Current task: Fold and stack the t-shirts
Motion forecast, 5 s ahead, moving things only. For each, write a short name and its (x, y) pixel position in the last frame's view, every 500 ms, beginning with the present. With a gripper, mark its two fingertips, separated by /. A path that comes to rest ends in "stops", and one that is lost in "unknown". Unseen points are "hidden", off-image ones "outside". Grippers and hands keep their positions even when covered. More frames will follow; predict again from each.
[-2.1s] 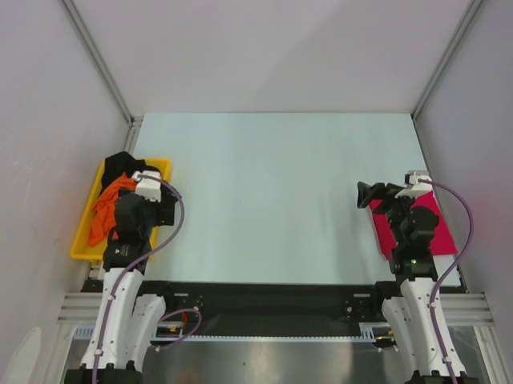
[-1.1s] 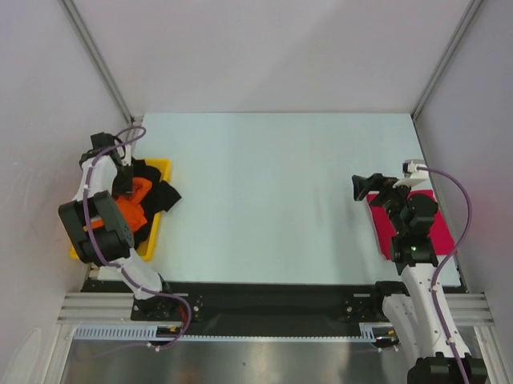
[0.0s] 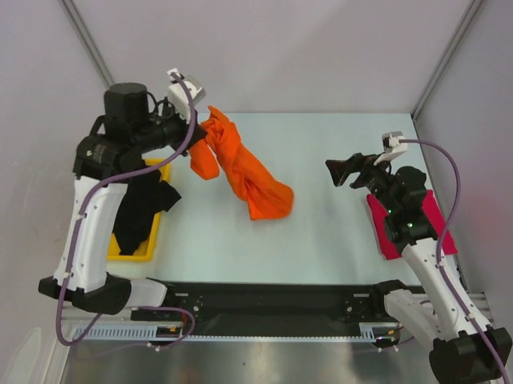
orange t-shirt: (244, 171) (259, 213) (254, 216) (252, 211) (247, 168) (262, 169) (284, 199) (289, 206) (289, 206) (288, 202) (281, 182)
robot's left gripper: (207, 132)/(207, 132) (187, 176)/(204, 186) (178, 196)/(198, 207) (190, 210)/(190, 210) (136, 131)/(136, 131) (122, 122)/(122, 122) (192, 195)/(193, 196) (196, 187)/(209, 204) (210, 169)/(224, 180) (224, 184)/(225, 185) (201, 149)/(201, 149)
robot's right gripper: (327, 160)/(351, 156) (287, 204)/(305, 195) (265, 253)/(277, 239) (265, 235)/(265, 235) (315, 119)/(315, 119) (346, 107)/(346, 107) (329, 111)/(330, 111) (327, 150)/(347, 151) (326, 239)/(347, 243) (325, 243)/(325, 243) (360, 175)/(360, 175)

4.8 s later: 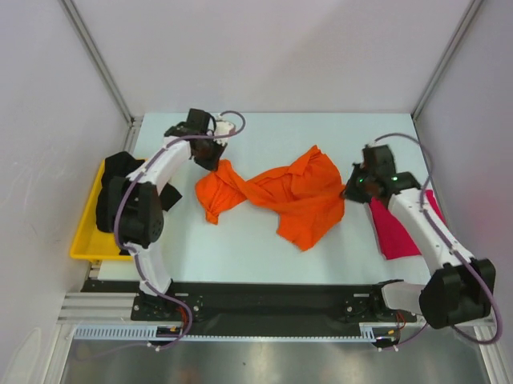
orange t-shirt: (285, 194) (275, 169) (276, 222) (272, 227) (271, 226) (271, 225) (274, 219) (283, 213) (263, 128) (281, 96) (274, 170)
robot's left gripper: (216, 169)/(216, 169) (174, 138)/(174, 138) (183, 248)/(191, 261) (186, 246)/(193, 266) (193, 261)/(193, 263) (195, 250)/(195, 250) (186, 240)/(186, 240) (177, 206)/(177, 206) (175, 76)/(175, 76) (171, 70)/(171, 70) (184, 209)/(184, 209)
robot's right gripper: (342, 196)/(342, 196) (379, 155)/(379, 155) (359, 222)/(359, 222) (343, 210)/(344, 210) (347, 209)/(365, 217) (336, 257)/(351, 265) (342, 248)/(342, 248) (348, 200)/(348, 200) (354, 62)/(354, 62) (377, 64)/(377, 64) (358, 203)/(358, 203)

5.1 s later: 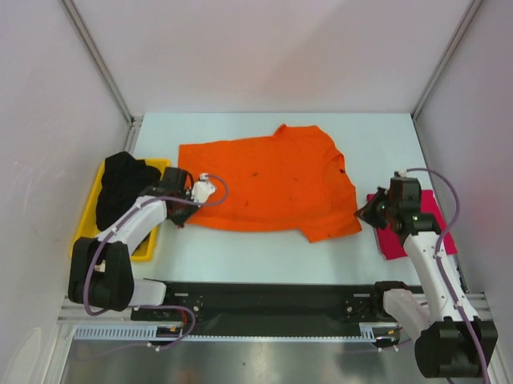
orange t-shirt: (273, 182) (271, 193) (270, 187) (269, 181) (269, 181) (270, 185) (273, 196) (274, 202) (274, 202) (272, 201) (269, 201)
robot's left gripper: (184, 220)/(184, 220) (184, 222)/(184, 222) (187, 198)/(187, 198) (178, 199)/(186, 205) (180, 188)/(189, 197) (179, 205)/(186, 216) (183, 221)/(183, 221) (177, 230)/(184, 245) (186, 212)/(193, 227) (175, 198)/(185, 209) (181, 173)/(194, 183)
robot's right gripper: (356, 213)/(356, 213) (347, 215)/(347, 215) (336, 175)/(336, 175) (333, 171)/(338, 173) (344, 191)/(357, 196) (347, 210)/(349, 210) (358, 218)/(358, 218) (357, 228)/(368, 236) (345, 213)/(358, 219) (343, 211)/(355, 217) (334, 162)/(345, 166)

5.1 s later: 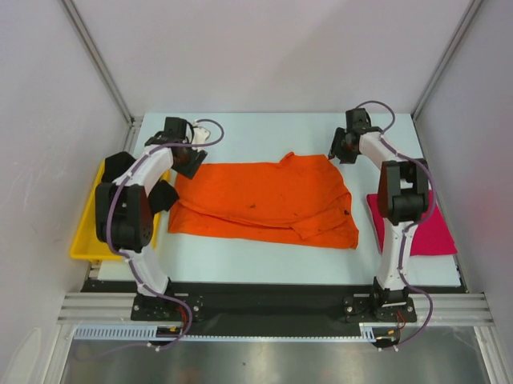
orange t-shirt: (269, 201) (269, 201) (267, 206) (264, 213) (263, 217) (263, 217) (263, 217) (262, 218) (262, 213) (270, 203) (277, 202)
robot's left gripper: (178, 167)/(192, 176) (177, 166)/(194, 172) (190, 169)/(190, 169) (184, 173)/(184, 173) (179, 190)/(179, 190) (173, 198)/(178, 206) (181, 180)/(188, 189) (184, 203)/(189, 209) (198, 223)/(201, 230) (232, 241)/(234, 249) (236, 248)/(241, 261)
robot's right gripper: (330, 159)/(340, 162) (319, 157)/(323, 158) (322, 158)/(322, 158) (332, 165)/(332, 165) (329, 220)/(329, 220) (329, 220)/(330, 221) (334, 222)/(347, 226) (342, 233)/(342, 233) (331, 187)/(331, 187) (306, 140)/(306, 140) (337, 134)/(342, 136)

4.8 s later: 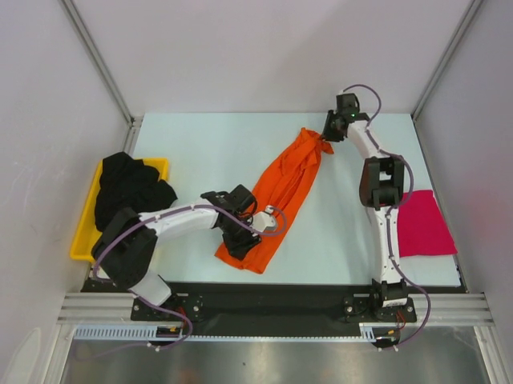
orange t-shirt: (277, 202) (277, 202) (280, 200) (287, 194) (289, 194) (291, 196) (296, 201) (307, 208) stops
robot's left gripper: (239, 248)/(242, 259) (227, 227)/(234, 240) (227, 244)/(232, 257) (235, 246)/(241, 260) (231, 239)/(237, 254) (224, 231)/(231, 247) (226, 230)/(230, 247) (262, 249)/(254, 267) (277, 269)/(277, 269) (301, 282)/(301, 282) (314, 262)/(305, 291)
robot's right gripper: (323, 138)/(327, 139) (336, 143)/(345, 147) (328, 141)/(328, 141) (330, 121)/(334, 123) (345, 151)/(359, 160) (292, 202)/(300, 206) (325, 223)/(325, 223) (335, 222)/(345, 227) (336, 229)/(345, 235) (338, 200)/(348, 206) (338, 184)/(350, 190)

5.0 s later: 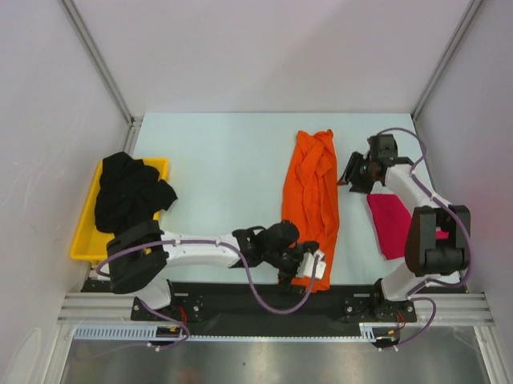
orange t-shirt: (309, 211) (309, 211) (308, 210) (303, 203) (296, 196) (295, 194) stops
robot's left gripper: (314, 262)/(305, 291) (298, 140)/(311, 154) (288, 150)/(305, 154) (299, 160)/(299, 160) (274, 146)/(274, 146) (259, 136)/(278, 140) (264, 150)/(277, 171) (275, 252)/(270, 275) (285, 256)/(279, 278) (281, 267)/(281, 267) (271, 255)/(271, 255)
robot's right gripper: (338, 184)/(350, 189) (332, 138)/(340, 144) (329, 133)/(335, 140) (327, 136)/(328, 136) (306, 126)/(307, 128) (317, 118)/(329, 130) (333, 152)/(353, 160) (319, 243)/(334, 248) (315, 252)/(329, 257) (323, 259)/(323, 259) (321, 255)/(321, 255)

